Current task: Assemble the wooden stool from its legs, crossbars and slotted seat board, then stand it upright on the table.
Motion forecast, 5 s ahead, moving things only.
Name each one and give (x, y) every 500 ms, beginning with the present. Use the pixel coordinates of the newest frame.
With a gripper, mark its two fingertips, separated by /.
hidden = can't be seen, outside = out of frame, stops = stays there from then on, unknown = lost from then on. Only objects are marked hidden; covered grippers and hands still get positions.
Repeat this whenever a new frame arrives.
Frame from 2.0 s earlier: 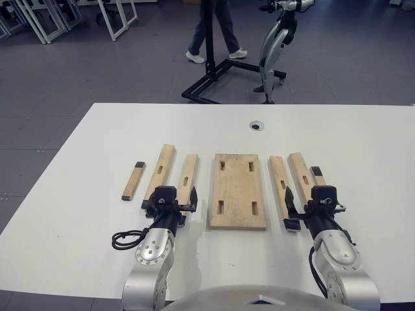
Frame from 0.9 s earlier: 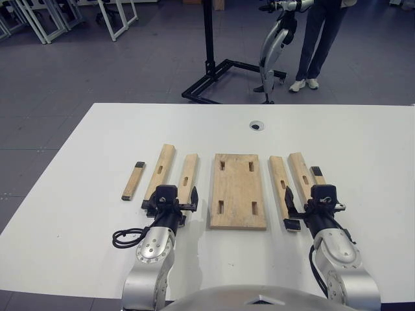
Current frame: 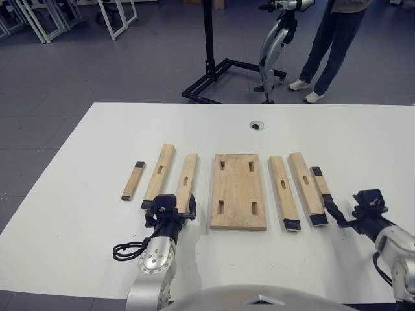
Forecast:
short wooden crossbar with black ends: (322, 185) (322, 187) (326, 186) (345, 177) (333, 115) (233, 80) (219, 128) (220, 121) (213, 122) (213, 131) (207, 137)
left gripper: (156, 196)/(192, 194) (155, 198)/(191, 196) (153, 198)/(191, 195) (151, 192)/(188, 189) (182, 146)/(212, 146) (221, 106)/(232, 106) (204, 94)/(213, 96) (195, 86)/(202, 85) (204, 123)/(213, 121) (207, 123)/(217, 121) (204, 121)/(213, 118)
right gripper: (324, 200)/(355, 195) (320, 202)/(347, 196) (320, 200)/(340, 197) (344, 188)/(357, 190) (336, 134)/(348, 136) (244, 112)/(261, 110) (231, 151)/(247, 146) (230, 151)/(246, 146) (222, 158)/(238, 152) (221, 165)/(237, 159) (217, 170)/(232, 165)

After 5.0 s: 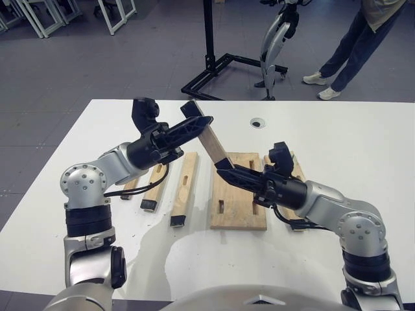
short wooden crossbar with black ends: (207, 137) (211, 127) (139, 115) (146, 146) (147, 147) (148, 152) (151, 151) (154, 152) (156, 155) (158, 158) (156, 163)
slotted wooden leg: (159, 176) (159, 176) (159, 176) (159, 176) (159, 176) (159, 176) (162, 177) (164, 177) (165, 178) (165, 180) (163, 185)
left gripper: (204, 121)/(213, 118) (204, 109)/(213, 106) (130, 102)/(139, 100) (138, 133)/(146, 132) (139, 135)/(147, 133) (141, 140)/(148, 139) (145, 139)/(153, 138) (149, 141)/(156, 140) (151, 144)/(158, 144) (152, 148)/(160, 148) (149, 152)/(157, 152)
right gripper: (217, 170)/(232, 165) (222, 160)/(239, 154) (266, 138)/(287, 132) (283, 124)/(309, 122) (279, 125)/(305, 123) (279, 126)/(305, 124) stops

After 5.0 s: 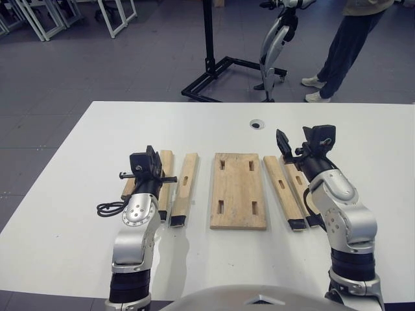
short wooden crossbar with black ends: (156, 163) (156, 163) (156, 163) (156, 163) (156, 163) (155, 164) (152, 165) (149, 161) (182, 36) (212, 53) (239, 67)
slotted wooden leg: (163, 185) (162, 185) (161, 185) (161, 185) (161, 185) (161, 185) (160, 186) (159, 182) (229, 52) (260, 75) (286, 93)
left gripper: (149, 152)/(157, 152) (133, 136)/(158, 132) (123, 92)/(157, 88) (126, 110)/(154, 107) (135, 125)/(165, 125) (140, 174)/(171, 175) (138, 204)/(165, 203) (148, 200)/(163, 198) (198, 105)/(208, 105) (215, 125)/(227, 127) (227, 144)/(240, 150)
right gripper: (278, 129)/(303, 126) (277, 127)/(303, 125) (275, 126)/(301, 124) (276, 126)/(302, 124) (277, 129)/(303, 128) (277, 134)/(302, 133) (273, 135)/(298, 133) (283, 124)/(308, 124) (255, 85)/(261, 74) (248, 96)/(256, 88) (245, 105)/(253, 99)

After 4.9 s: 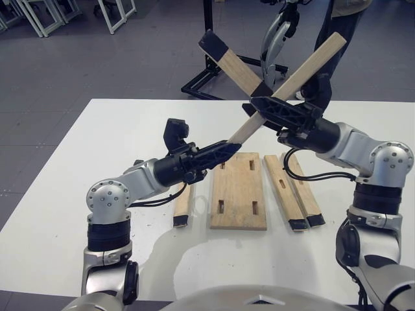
short wooden crossbar with black ends: (237, 67) (251, 68) (265, 69) (271, 94) (253, 139) (239, 140) (238, 142) (236, 144) (241, 143) (244, 142) (252, 146)
slotted wooden leg: (284, 93) (293, 95) (301, 98) (299, 114) (279, 151) (268, 147) (267, 149) (265, 150) (270, 148) (274, 148) (282, 153)
slotted wooden leg: (185, 190) (185, 190) (185, 190) (184, 189) (178, 188) stops
slotted wooden seat board: (237, 192) (238, 192) (238, 191) (225, 202) (220, 206) (219, 201) (219, 201) (219, 201) (222, 201) (226, 201) (230, 204)
left gripper: (229, 141)/(242, 145) (220, 159)/(233, 172) (212, 177)/(225, 198) (205, 188)/(203, 215) (197, 185)/(195, 208) (196, 182)/(194, 206) (196, 182)/(194, 207) (196, 181)/(194, 207) (200, 181)/(198, 208) (202, 181)/(200, 209) (203, 182)/(204, 208)
right gripper: (243, 105)/(251, 99) (255, 104)/(263, 99) (268, 102)/(274, 99) (278, 118)/(274, 118) (265, 153)/(259, 158) (254, 151)/(246, 160) (253, 152)/(245, 162) (253, 154)/(243, 165) (257, 154)/(248, 162) (266, 161)/(254, 174) (357, 96)/(330, 109)

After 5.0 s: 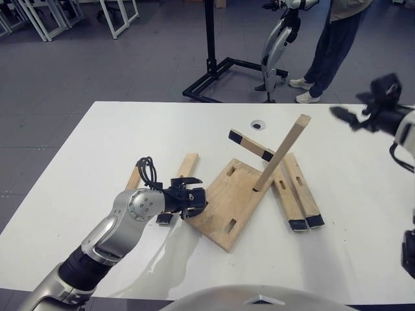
short wooden crossbar with black ends: (252, 146) (254, 146) (252, 146) (241, 145) (239, 142) stops
slotted wooden leg: (282, 153) (284, 154) (282, 154) (272, 149) (270, 145) (270, 142) (270, 141) (272, 135) stops
slotted wooden leg: (301, 189) (301, 189) (301, 189) (301, 189) (301, 189) (310, 171) (334, 126) (342, 44) (237, 64) (202, 105) (187, 108)
slotted wooden seat board: (230, 204) (231, 204) (230, 204) (228, 205) (229, 203) (231, 202) (231, 202) (244, 202) stops
left gripper: (203, 182)/(204, 208) (204, 182)/(205, 208) (203, 182)/(204, 208) (184, 190)/(204, 207) (188, 193)/(215, 205) (195, 199)/(223, 207) (197, 210)/(220, 215) (207, 161)/(220, 162) (218, 129)/(229, 129) (231, 121)/(229, 123) (218, 114)/(213, 114)
right gripper: (357, 96)/(330, 109) (337, 0)/(314, 3) (282, 71)/(271, 70) (336, 149)/(310, 148) (334, 188)/(308, 192) (331, 190)/(309, 195) (350, 150)/(330, 152) (350, 78)/(332, 75) (281, 115)/(269, 125) (253, 146)/(246, 162) (265, 155)/(259, 172)

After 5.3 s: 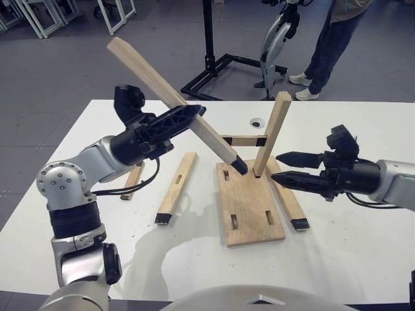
short wooden crossbar with black ends: (242, 141) (242, 141) (242, 141) (242, 141) (232, 147) (230, 151) (229, 151) (229, 150) (229, 148) stops
slotted wooden leg: (273, 133) (272, 134) (272, 134) (272, 135) (260, 137) (258, 138) (257, 138) (257, 137) (258, 136) stops
slotted wooden leg: (177, 105) (160, 104) (161, 107) (163, 110) (156, 110) (169, 141) (182, 151) (192, 154) (197, 151) (202, 149) (202, 150)
slotted wooden seat board: (248, 202) (248, 202) (248, 202) (248, 202) (246, 209) (250, 211) (250, 211) (249, 209) (248, 208) stops
left gripper: (206, 109)/(202, 107) (193, 108)/(188, 108) (193, 109)/(189, 109) (193, 111)/(190, 111) (189, 116)/(187, 116) (189, 143)/(194, 150) (199, 152)/(204, 160) (205, 154)/(211, 164) (208, 151)/(217, 164) (213, 150)/(221, 164) (213, 151)/(221, 165)
right gripper: (276, 157)/(270, 176) (278, 198)/(256, 206) (285, 203)/(263, 211) (292, 209)/(270, 216) (287, 201)/(267, 213) (290, 200)/(272, 214) (289, 198)/(272, 213) (289, 197)/(272, 212) (288, 196)/(270, 210) (289, 195)/(270, 209) (273, 176)/(260, 184)

